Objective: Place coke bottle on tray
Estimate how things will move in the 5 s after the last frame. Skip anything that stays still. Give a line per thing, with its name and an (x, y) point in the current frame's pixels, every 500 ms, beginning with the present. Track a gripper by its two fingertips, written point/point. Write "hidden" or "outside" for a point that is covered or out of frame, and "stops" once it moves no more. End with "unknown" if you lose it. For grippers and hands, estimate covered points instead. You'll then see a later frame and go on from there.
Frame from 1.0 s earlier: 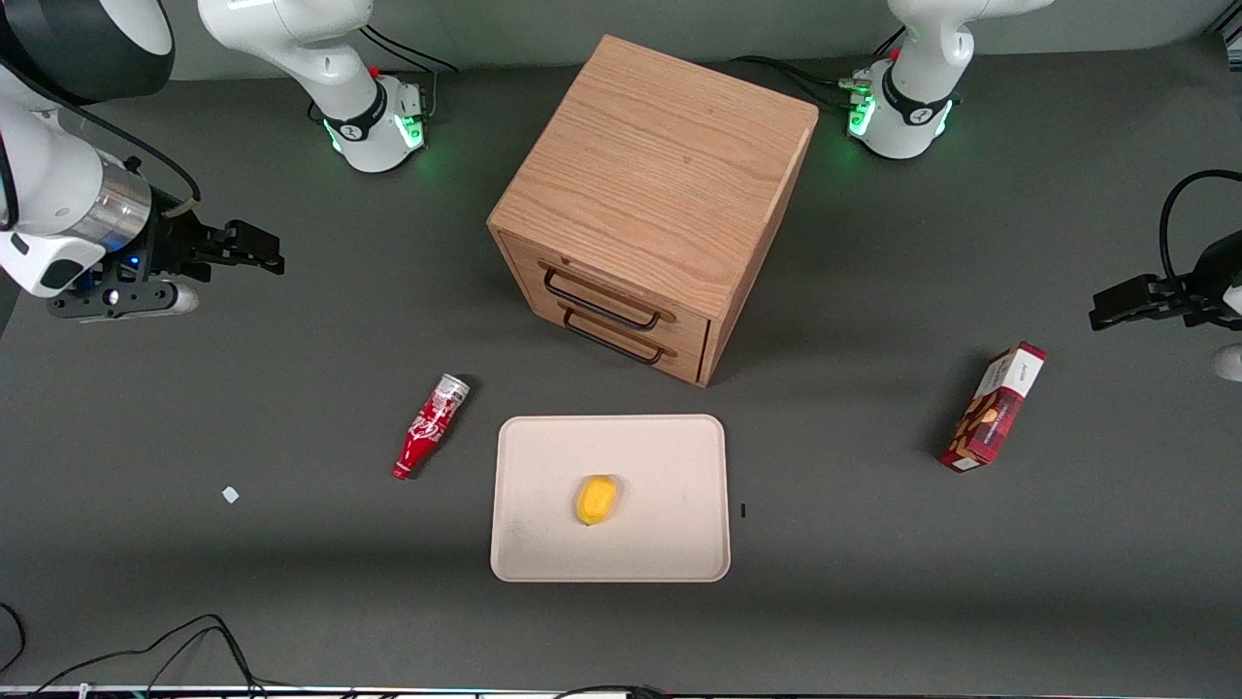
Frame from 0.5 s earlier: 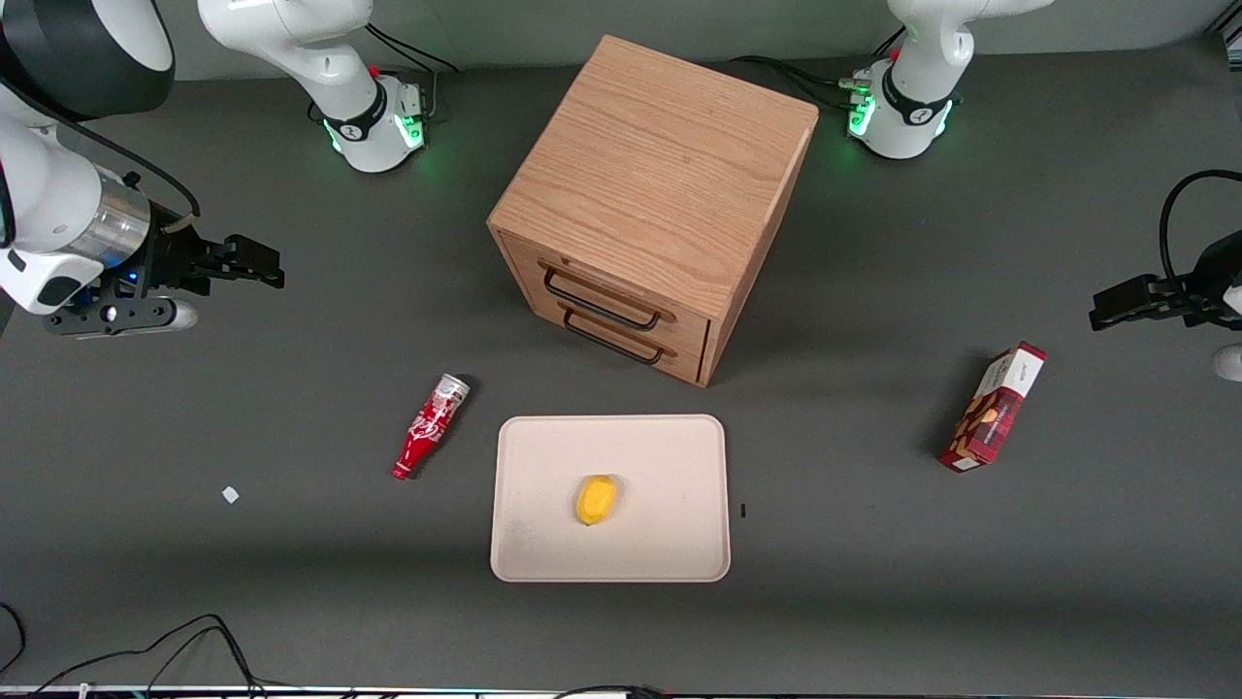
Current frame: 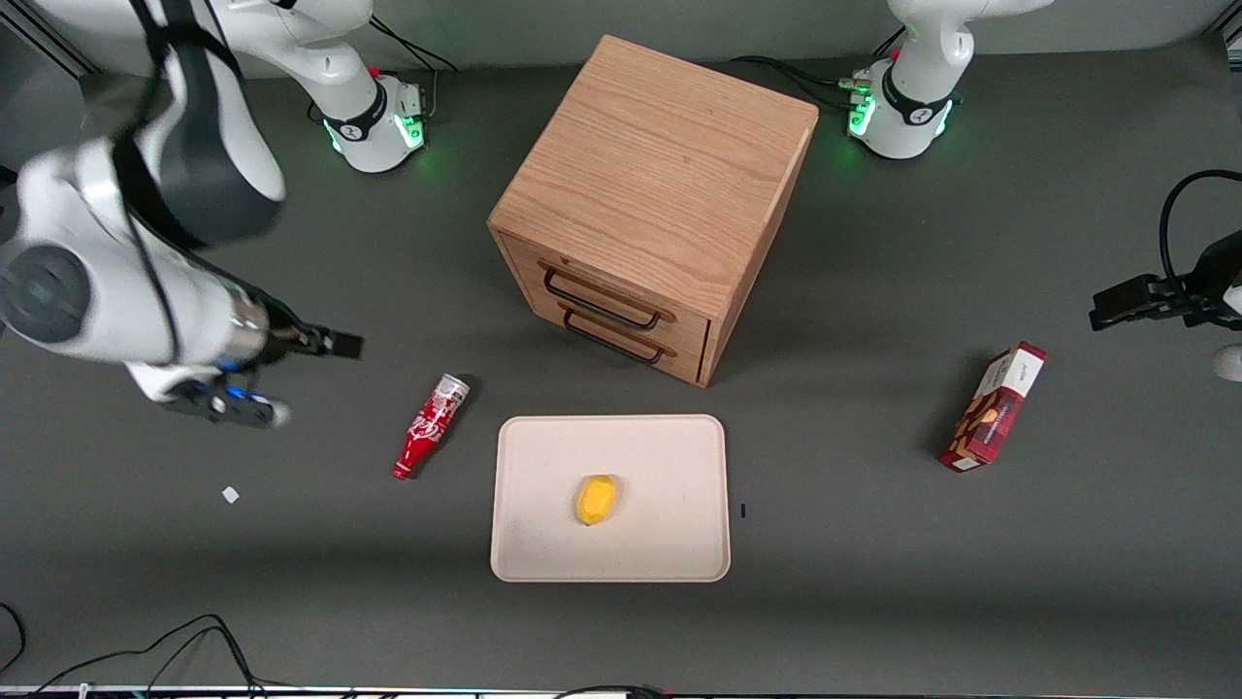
red coke bottle: (431, 425) (431, 425) (431, 425) (431, 425) (431, 425) (431, 425) (431, 425) (410, 422) (372, 411) (362, 418) (420, 459)
gripper: (294, 337)/(358, 348) (382, 409)/(434, 433) (408, 406)/(451, 431) (412, 404)/(453, 428) (416, 404)/(456, 427) (428, 412)/(451, 424) (428, 412)/(451, 424) (415, 412)/(438, 426) (329, 361)/(359, 376) (299, 354)/(334, 367) (411, 445)/(444, 454)

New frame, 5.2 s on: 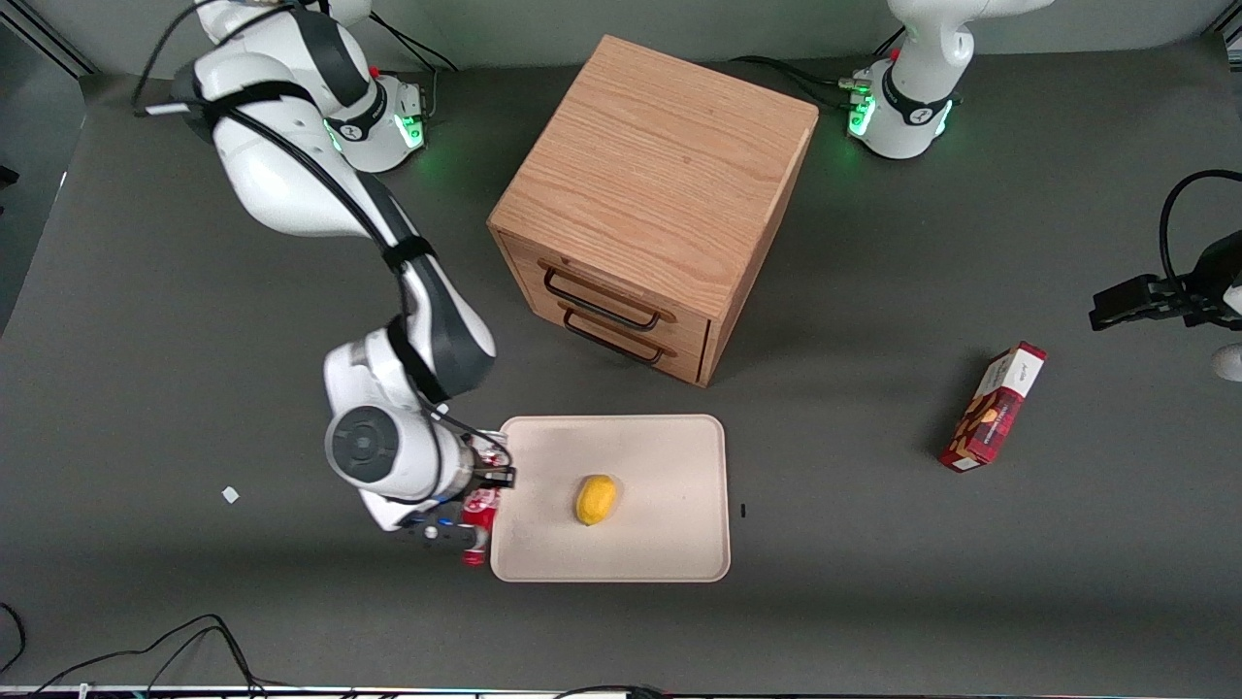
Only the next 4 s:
red coke bottle: (483, 497) (512, 504) (516, 505) stops
gripper: (471, 478)/(503, 481) (501, 493)/(531, 491) (505, 493)/(534, 491) (493, 497)/(535, 495) (487, 499)/(538, 496) (485, 500)/(538, 497) (432, 470)/(490, 472) (339, 386)/(401, 384) (224, 284)/(291, 281)

